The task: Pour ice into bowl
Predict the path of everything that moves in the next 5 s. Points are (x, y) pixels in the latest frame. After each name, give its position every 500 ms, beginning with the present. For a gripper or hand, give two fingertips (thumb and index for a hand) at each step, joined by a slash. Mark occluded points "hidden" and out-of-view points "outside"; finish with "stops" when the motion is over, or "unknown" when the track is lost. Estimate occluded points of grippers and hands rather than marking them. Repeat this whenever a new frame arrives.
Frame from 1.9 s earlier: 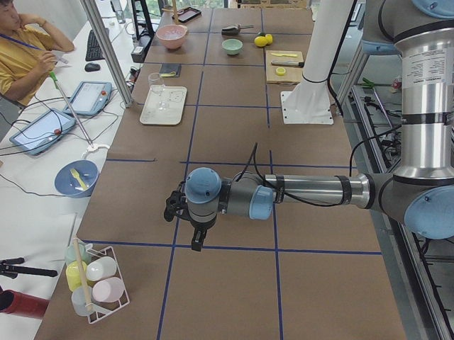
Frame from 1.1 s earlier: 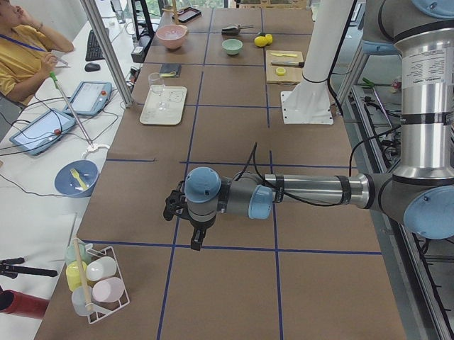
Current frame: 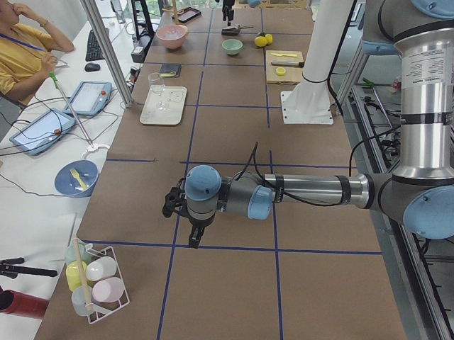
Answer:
green bowl: (232, 47) (232, 47) (232, 47) (232, 47) (231, 47) (227, 47) (223, 51) (221, 66) (222, 85) (222, 104) (223, 121)
robot's right gripper: (230, 27)/(225, 21) (233, 38)/(229, 33) (235, 43)/(231, 37) (232, 46)/(230, 42) (230, 44)/(230, 43) (227, 41)/(227, 41) (222, 48)/(222, 48) (222, 63)/(222, 62) (221, 87)/(221, 87) (222, 109)/(222, 109) (225, 114)/(225, 114)

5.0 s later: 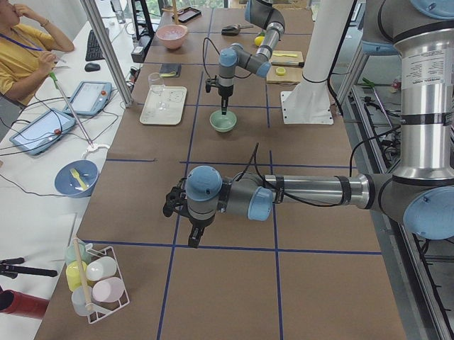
hand on the right: (51, 54)/(56, 58) (52, 54)/(57, 58) (52, 54)/(57, 58) (52, 54)/(57, 58) (49, 52)/(54, 56) (46, 50)/(51, 53) (43, 48)/(48, 51) (43, 48)/(48, 51) (45, 49)/(50, 54) stops
robot's left gripper: (196, 242)/(205, 217) (196, 242)/(205, 217) (194, 241)/(204, 217) (191, 236)/(201, 213) (179, 222)/(194, 201) (169, 196)/(186, 177) (177, 178)/(189, 159) (199, 187)/(207, 168) (211, 195)/(216, 176) (217, 198)/(221, 180) (219, 202)/(223, 184)
robot's right gripper: (224, 114)/(224, 113) (223, 115)/(223, 112) (210, 97)/(210, 89) (203, 62)/(201, 54) (205, 32)/(201, 24) (216, 13)/(212, 6) (220, 9)/(217, 3) stops

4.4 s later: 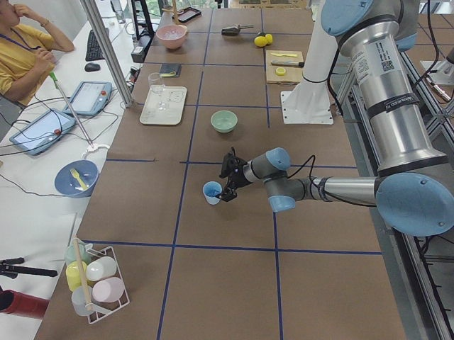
light blue cup: (212, 193) (212, 193) (212, 193) (212, 193) (211, 192) (209, 192) (208, 192) (206, 192) (204, 191) stops
ice cube: (212, 193) (212, 193) (212, 193) (212, 193) (211, 192) (209, 192) (207, 192) (205, 192) (203, 191) hidden hidden
robot's left gripper: (217, 197)/(220, 179) (219, 202)/(223, 184) (216, 201)/(220, 184) (212, 201)/(216, 184) (210, 204)/(214, 188) (210, 205)/(213, 189) (203, 204)/(206, 188) (201, 205)/(204, 188) (199, 201)/(202, 184) (199, 199)/(202, 183) (198, 196)/(201, 183)

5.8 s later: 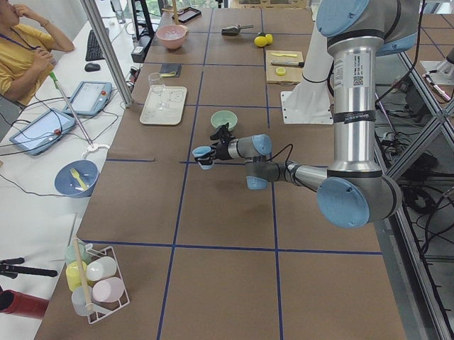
light blue cup: (204, 157) (197, 139) (197, 129) (201, 123) (205, 117) (207, 115) (208, 113) (210, 112) (211, 111) (211, 110) (211, 106)
robot's left gripper: (196, 161)/(202, 153) (188, 136)/(196, 131) (184, 125)/(192, 123) (194, 115)/(201, 116) (198, 111)/(204, 116) (200, 108)/(205, 117) (203, 106)/(207, 117) (205, 104)/(208, 116) stops

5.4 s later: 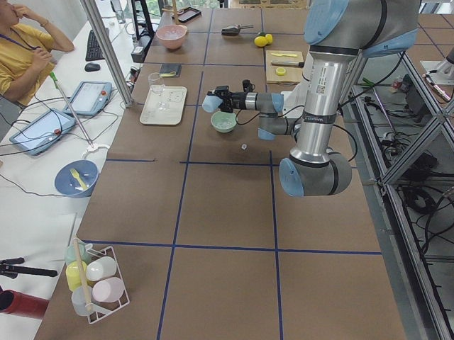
light blue cup: (211, 103) (214, 98) (214, 113) (215, 130) (215, 147) (213, 163) (211, 180) (210, 185) (209, 190) stops
robot's left gripper: (207, 94)/(211, 105) (208, 94)/(214, 96) (210, 95)/(216, 89) (210, 115)/(215, 108) (208, 148)/(213, 138) (209, 174)/(212, 162) (204, 187)/(207, 174) (204, 195)/(206, 182) stops

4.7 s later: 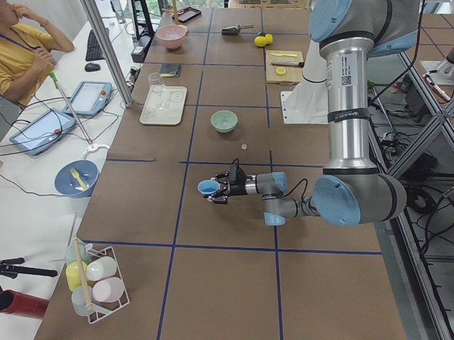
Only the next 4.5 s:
robot's left gripper: (203, 196)/(205, 183) (205, 197)/(207, 185) (207, 200)/(210, 183) (206, 198)/(209, 181) (206, 187)/(210, 170) (202, 180)/(209, 164) (186, 185)/(197, 172) (152, 189)/(169, 179) (141, 216)/(159, 201) (169, 237)/(178, 214)

